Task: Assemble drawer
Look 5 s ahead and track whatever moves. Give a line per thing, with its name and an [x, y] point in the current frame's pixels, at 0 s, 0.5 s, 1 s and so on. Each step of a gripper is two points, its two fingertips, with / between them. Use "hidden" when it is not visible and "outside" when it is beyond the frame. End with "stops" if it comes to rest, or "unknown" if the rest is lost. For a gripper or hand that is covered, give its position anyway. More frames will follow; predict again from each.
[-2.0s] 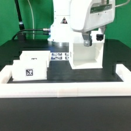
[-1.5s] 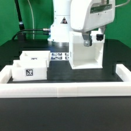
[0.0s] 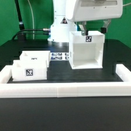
white drawer housing: [86, 50] [86, 50] [86, 50] [86, 50] [86, 50] [86, 50] [86, 50] [86, 52] [85, 58] [87, 61] [89, 60]
gripper: [88, 35]/[103, 33] [88, 32]/[105, 30] [88, 32]/[106, 31] [89, 35]/[107, 35] [92, 38]/[109, 37] [98, 38]/[103, 37] [100, 38]/[101, 37] [99, 38]/[100, 38] [100, 44]/[101, 44] [105, 48]/[106, 48] [107, 47]/[108, 47]

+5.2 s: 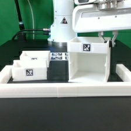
white drawer housing: [89, 60] [90, 59] [96, 58] [99, 58] [102, 59] [105, 61] [109, 64] [110, 65] stops
gripper: [109, 46]/[110, 46] [107, 46]/[108, 46] [107, 45]/[108, 45] [106, 47]/[106, 47] [107, 47]/[107, 47] [113, 51]/[113, 51] [118, 55]/[119, 55] [117, 55]/[119, 56] [115, 53]/[124, 56] [111, 47]/[123, 48] [105, 40]/[120, 40]

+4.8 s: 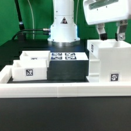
gripper: [105, 40]/[119, 40] [94, 38]/[116, 36] [82, 38]/[107, 34] [63, 40]/[86, 36] [50, 42]/[73, 40] [44, 45]/[66, 43] [33, 56]/[54, 54] [33, 56]/[54, 55] [34, 64]/[54, 62] [35, 70]/[55, 69] [35, 71]/[54, 70]

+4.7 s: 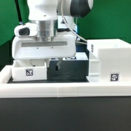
white drawer tray with knob: [30, 70] [30, 70] [30, 70] [30, 70] [30, 68] [35, 68] [42, 70] [44, 70] [50, 72] [56, 73] [60, 73]
gripper: [35, 71]/[54, 70] [38, 71]/[51, 70] [44, 70]/[45, 70] [44, 70]/[45, 70] [44, 67]/[45, 67] [46, 68]/[47, 68] [48, 67]/[49, 67] [46, 67]/[47, 67] [50, 69]/[50, 68] [54, 69]/[55, 69] [56, 69]/[56, 69]

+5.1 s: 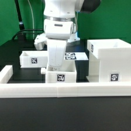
white drawer tray with knob: [61, 73] [63, 74] [66, 75] [68, 75] [70, 76] [73, 77] [78, 77] stops
gripper: [56, 70]/[56, 69] [59, 70]/[59, 69] [62, 72]/[62, 71] [63, 72]/[63, 72] [64, 73]/[64, 72] [66, 74]/[66, 73] [71, 74]/[71, 73] [71, 74]/[71, 73] [70, 74]/[70, 73] stops

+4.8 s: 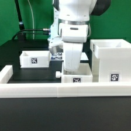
white drawer tray with knob: [77, 77] [78, 77] [80, 77] [82, 77] stops
gripper: [70, 73]/[70, 72] [70, 73]/[70, 73] [73, 73]/[73, 72] [73, 73]/[73, 72] [74, 73]/[74, 72] [74, 73]/[74, 72] [74, 73]/[74, 72] [75, 73]/[75, 72] [75, 73]/[75, 73] stops

